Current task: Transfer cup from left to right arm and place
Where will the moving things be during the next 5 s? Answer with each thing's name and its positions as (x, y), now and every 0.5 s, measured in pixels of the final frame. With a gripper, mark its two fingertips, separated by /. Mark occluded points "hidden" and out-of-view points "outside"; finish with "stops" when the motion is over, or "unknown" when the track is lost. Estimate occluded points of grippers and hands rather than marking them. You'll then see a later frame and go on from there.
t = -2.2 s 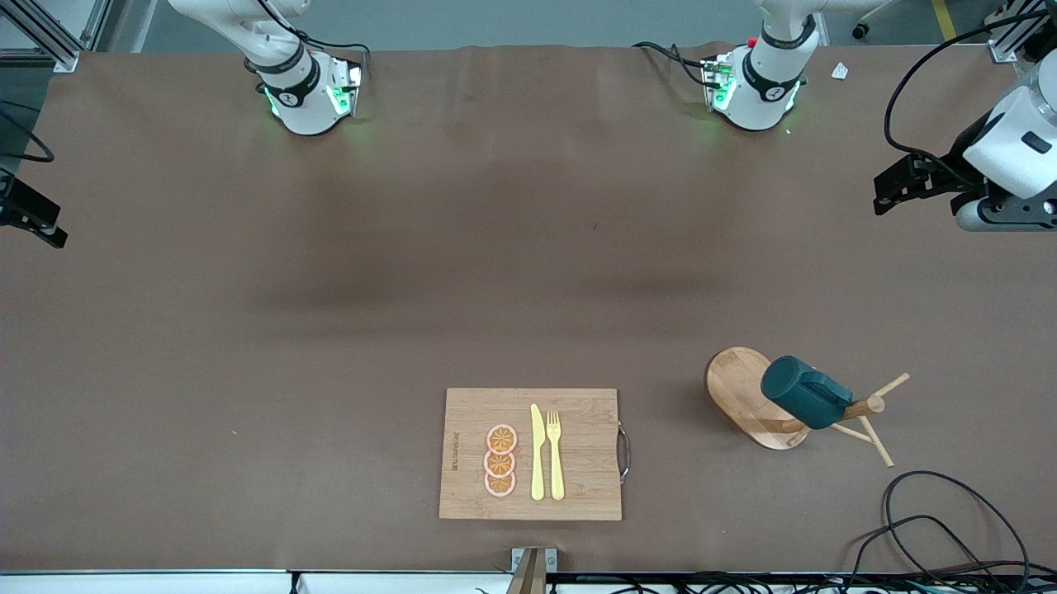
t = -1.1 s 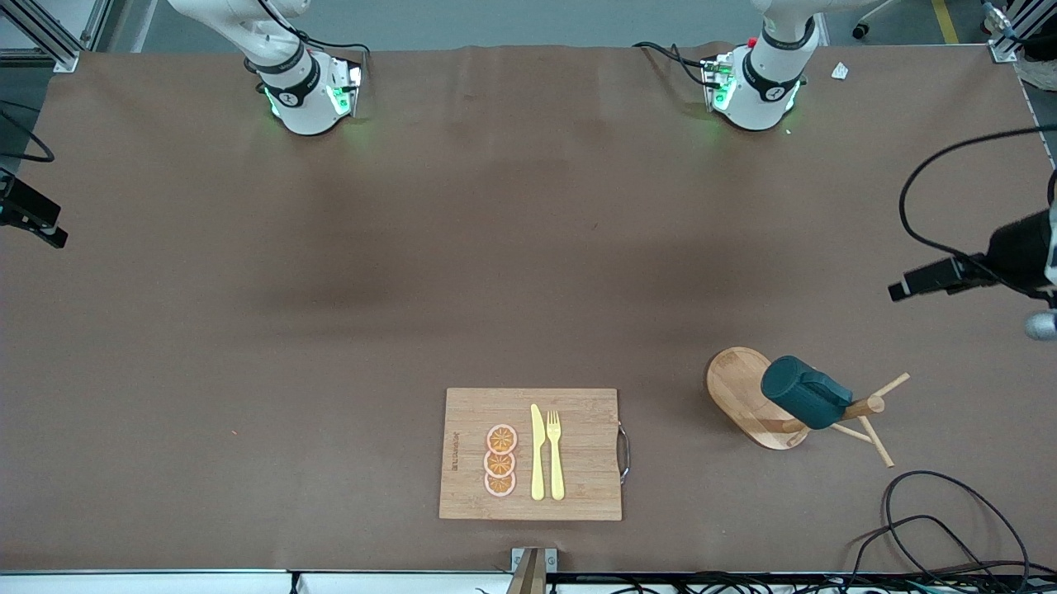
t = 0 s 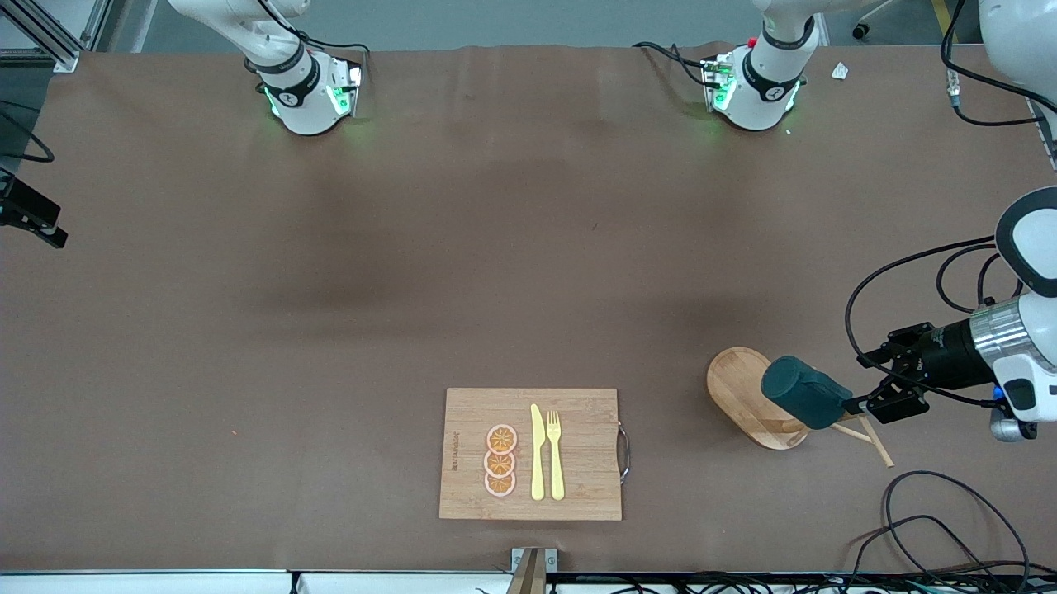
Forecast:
dark teal cup: (806, 391) (806, 391) (806, 391) (805, 393) (804, 395) (796, 389) (746, 366) (653, 343) (602, 336) (567, 324) (548, 317)
robot's left gripper: (849, 408)/(861, 365) (819, 409)/(833, 366) (808, 412)/(822, 369) (799, 416)/(811, 373) (797, 415)/(808, 377) (801, 414)/(811, 375) (731, 382)/(748, 340) (633, 355)/(662, 321) (580, 341)/(614, 316) (543, 330)/(575, 307) (524, 325)/(557, 306)

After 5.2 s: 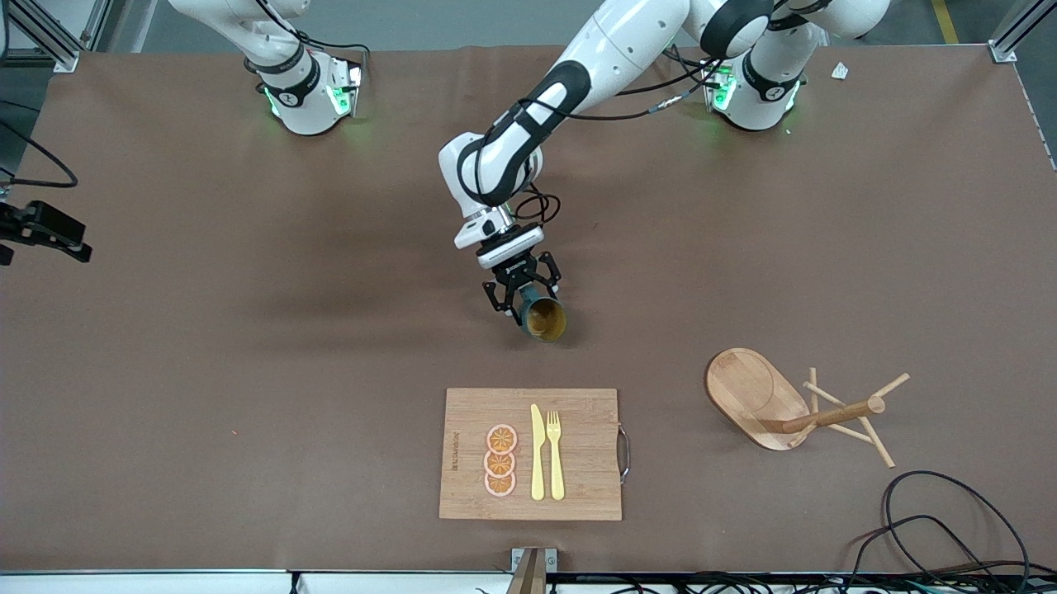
robot's left gripper: (522, 324)/(555, 306) (516, 314)/(551, 298) (500, 280)/(537, 260) (512, 232)/(547, 206) (593, 248)/(630, 213) (710, 304)/(757, 269) (797, 322)/(854, 295) (876, 302)/(944, 290) (926, 268)/(999, 267) (908, 237)/(983, 239) (896, 218)/(971, 221)
robot's right gripper: (11, 257)/(85, 255) (112, 264)/(176, 271) (266, 253)/(320, 273) (332, 269)/(380, 295) (350, 275)/(396, 302) (400, 266)/(443, 295) (477, 283)/(515, 315) (520, 292)/(555, 323) (535, 295)/(568, 323) (543, 301)/(560, 314) (547, 311)/(551, 314)

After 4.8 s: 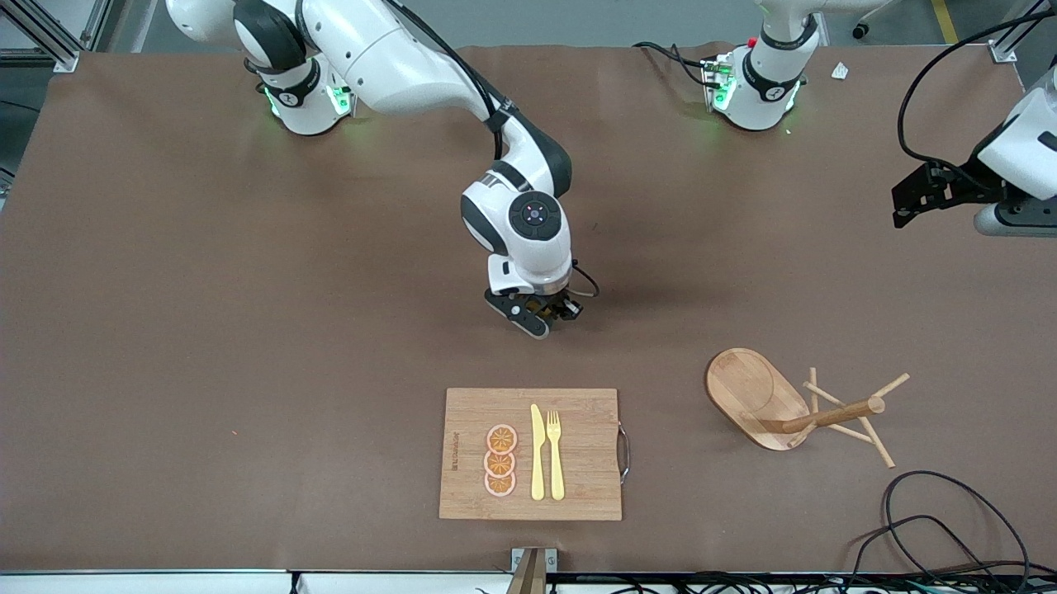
dark teal cup: (533, 305) (519, 312) (431, 355) (308, 400) (244, 416) stops
robot's left gripper: (899, 223)/(974, 226) (897, 218)/(971, 221) (898, 215)/(973, 218) (893, 200)/(966, 200) (888, 199)/(961, 199) stops
robot's right gripper: (545, 307)/(556, 314) (534, 316)/(536, 317) (449, 351)/(451, 351) (326, 392)/(328, 392) (256, 412)/(259, 412) (249, 413)/(266, 410) (189, 414)/(242, 406) (105, 342)/(169, 337) (32, 265)/(103, 263) (34, 224)/(103, 223) (3, 208)/(79, 208)

